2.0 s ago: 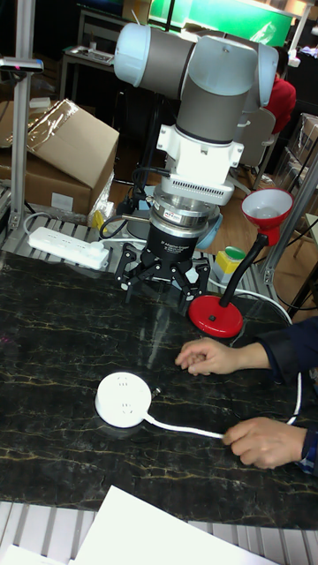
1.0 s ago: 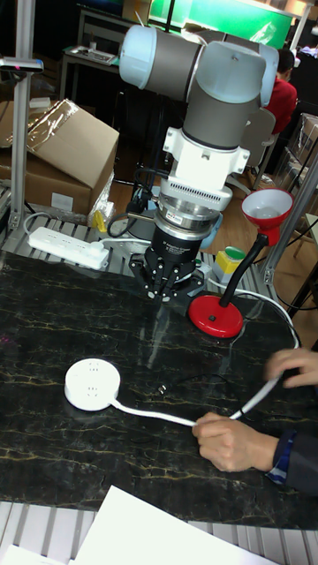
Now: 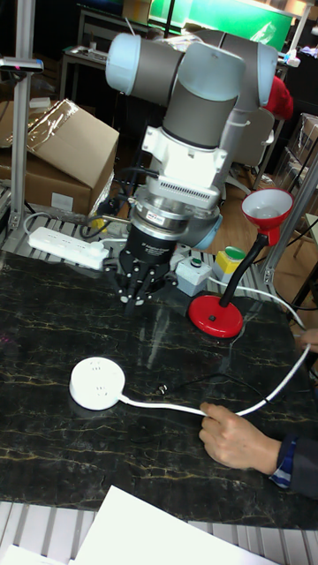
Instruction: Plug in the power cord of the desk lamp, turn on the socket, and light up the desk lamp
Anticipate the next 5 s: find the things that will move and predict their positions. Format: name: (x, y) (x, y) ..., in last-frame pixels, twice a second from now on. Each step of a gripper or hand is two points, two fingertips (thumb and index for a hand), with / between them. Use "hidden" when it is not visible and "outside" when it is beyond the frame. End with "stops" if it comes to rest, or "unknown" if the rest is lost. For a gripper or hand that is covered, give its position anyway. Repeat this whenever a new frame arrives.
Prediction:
round white power socket: (97, 383) (91, 383) (88, 387) (87, 389) stops
black lamp plug: (169, 386) (170, 387) (169, 388) (165, 388) (159, 387) (161, 372) (208, 386) (237, 400) (240, 412) (243, 415) (231, 417)
rectangular white power strip: (69, 248) (76, 246) stops
black two-finger gripper: (126, 315)/(130, 316) (114, 323)/(118, 324) (132, 319)/(136, 320) (137, 313)/(141, 313) (129, 299)/(133, 300) (134, 311)/(138, 312) (152, 326)/(156, 327) (168, 337)/(172, 338) (178, 340)/(182, 341) (184, 342)/(187, 343) (189, 344)/(193, 345)
hand on the left: (308, 349)/(301, 343) outside (252, 356)/(230, 351) (247, 373)/(228, 370) (235, 413)/(223, 415) (191, 365)/(176, 359) (215, 370)/(201, 361) (234, 373)/(220, 365) (243, 378)/(228, 376) (248, 393)/(237, 393) (259, 399)/(247, 403)
hand on the right: (202, 406)/(203, 422) (193, 415)/(198, 428) (192, 434)/(183, 438) (192, 442)/(176, 443) (193, 440)/(174, 447) (193, 433)/(174, 443) (220, 405)/(207, 409) (238, 390)/(227, 388) (245, 393)/(230, 389) (250, 395)/(238, 398) (240, 406)/(226, 407)

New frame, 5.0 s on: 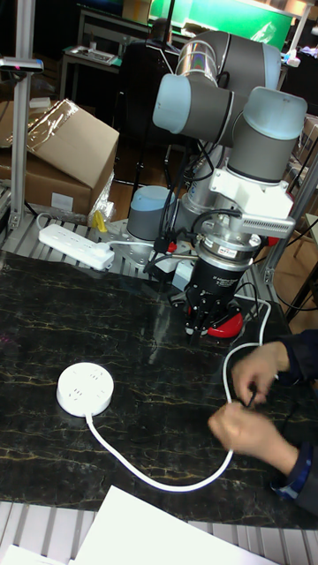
black lamp plug: (231, 417) (230, 396) (220, 385) (211, 372) (202, 355) (197, 346) (194, 343) (191, 345) (189, 343) (185, 338) (187, 343)
black two-finger gripper: (189, 344)/(193, 345) (184, 343)/(188, 344) (189, 342)/(193, 342) (195, 344)/(199, 345) (200, 348)/(206, 348) (194, 346)/(207, 347) (189, 345)/(208, 346) (180, 342)/(210, 345) (174, 342)/(211, 345) (176, 347)/(205, 349) (177, 352)/(201, 354)
hand on the left: (259, 399)/(247, 403) (239, 380)/(232, 385) (233, 374)/(226, 383) (227, 357)/(219, 367) (219, 334)/(210, 344) (216, 336)/(202, 338) (213, 334)/(198, 334) (207, 329)/(194, 329) (203, 324)/(191, 325) (188, 318)/(174, 318) (186, 316)/(174, 320)
hand on the right: (240, 406)/(226, 407) (240, 386)/(224, 386) (233, 389)/(214, 387) (225, 393)/(211, 394) (218, 396)/(210, 401) stops

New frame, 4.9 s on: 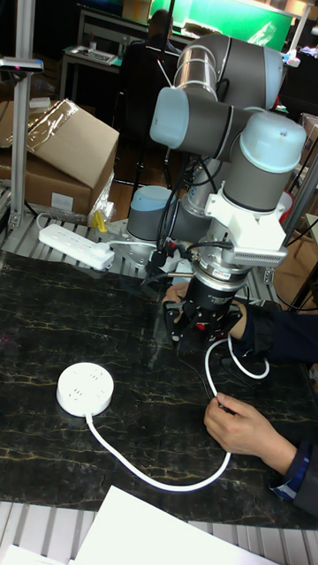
black lamp plug: (187, 343) (188, 346) (188, 348) (187, 350) (173, 352) (149, 354) (153, 358) (158, 363) (161, 366) (140, 365) (118, 364)
black two-finger gripper: (176, 352)/(202, 354) (178, 354)/(197, 356) (179, 355)/(195, 356) (180, 354)/(194, 356) (167, 355)/(179, 355) (145, 357)/(157, 354) (148, 361)/(160, 359) (152, 366)/(165, 366) (155, 370)/(168, 371) (133, 367)/(147, 369) (112, 363)/(125, 367)
hand on the left: (186, 316)/(174, 319) (187, 318)/(176, 323) (193, 324)/(181, 327) (203, 333)/(189, 333) (214, 346)/(199, 343) (226, 361)/(208, 357) (221, 361)/(205, 357) (215, 361)/(202, 357) (210, 360)/(199, 357) (211, 368)/(202, 365) (212, 376)/(204, 374)
hand on the right: (218, 395)/(213, 401) (218, 395)/(213, 401) (218, 395)/(213, 401) (218, 394)/(213, 400) (221, 393)/(216, 399) (225, 390)/(220, 398) (226, 389)/(221, 397) (228, 389)/(222, 396) (230, 388)/(224, 395) (223, 397)/(212, 410) (217, 406)/(201, 424)

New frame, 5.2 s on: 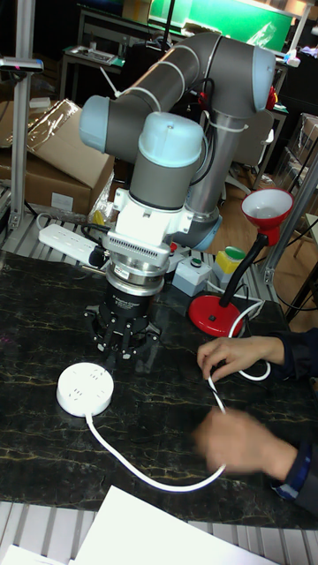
round white power socket: (85, 389) (85, 390) (85, 391) (85, 392) (85, 392) (86, 393) (86, 393) (84, 392) (81, 390) (79, 388) (79, 388)
black lamp plug: (109, 364) (104, 362) (98, 360) (93, 357) (98, 357) (106, 360) (119, 365) (112, 368) (103, 371) (99, 373) (97, 374)
black two-finger gripper: (103, 362)/(116, 366) (98, 360)/(111, 364) (92, 359)/(106, 363) (87, 357)/(100, 361) (91, 356)/(105, 359) (101, 361)/(113, 360) (115, 369)/(124, 362) (108, 372)/(116, 364) (100, 375)/(107, 366) (96, 376)/(103, 369) (93, 378)/(102, 371)
hand on the left: (212, 379)/(205, 377) (210, 373)/(204, 371) (209, 367)/(202, 365) (207, 360)/(200, 359) (206, 361)/(199, 360) (207, 361)/(199, 360) (208, 361)/(199, 360) (210, 363)/(202, 363) (214, 366)/(206, 366) stops
hand on the right: (215, 410)/(197, 430) (213, 420)/(194, 440) (211, 430)/(191, 450) (210, 441)/(188, 460) (208, 441)/(189, 461) (205, 444)/(189, 463) (200, 447)/(189, 466) (197, 448)/(183, 467) (193, 448)/(175, 469) (191, 446)/(171, 466) (190, 447)/(170, 467)

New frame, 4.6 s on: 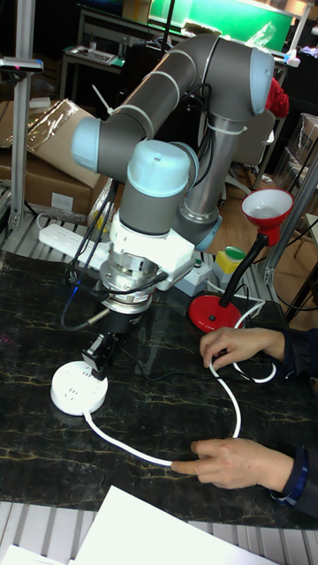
black lamp plug: (99, 373) (96, 375) (94, 376) (94, 378) (95, 380) (96, 382) (95, 382) (95, 383) (96, 385) (96, 387) (96, 391)
black two-finger gripper: (96, 376)/(103, 369) (93, 378)/(101, 371) (90, 380)/(99, 373) (90, 382)/(99, 375) (91, 384)/(100, 377) (92, 386)/(101, 379) (91, 386)/(100, 379) (91, 387)/(100, 380) (92, 389)/(101, 382) (92, 391)/(102, 383) (92, 395)/(101, 388)
hand on the right: (191, 446)/(171, 466) (190, 447)/(170, 468) (188, 449)/(168, 469) (187, 449)/(168, 470) (187, 449)/(168, 470) (186, 449)/(167, 470) (187, 449)/(167, 470) (186, 450)/(167, 471) (185, 451)/(166, 472) stops

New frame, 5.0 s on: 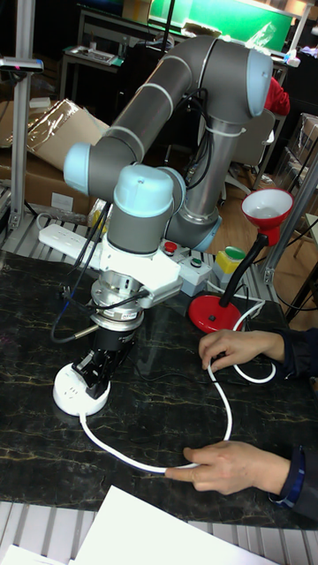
round white power socket: (81, 389) (77, 391) (73, 393) (71, 394) stops
black lamp plug: (96, 391) (93, 392) (91, 393) stops
black two-finger gripper: (92, 395)/(101, 388) (83, 389)/(101, 374) (74, 382)/(101, 360) (68, 380)/(96, 356) (69, 383)/(85, 370) (70, 386)/(74, 383) (69, 386)/(73, 384) (69, 387)/(73, 384) (72, 387)/(76, 384) (71, 382)/(75, 379) (69, 377)/(73, 374)
hand on the right: (184, 453)/(165, 473) (197, 436)/(182, 457) (210, 419)/(198, 441) (222, 407)/(213, 428) (235, 400)/(227, 417) (247, 394)/(240, 406) (225, 413)/(217, 426) (196, 436)/(187, 450) stops

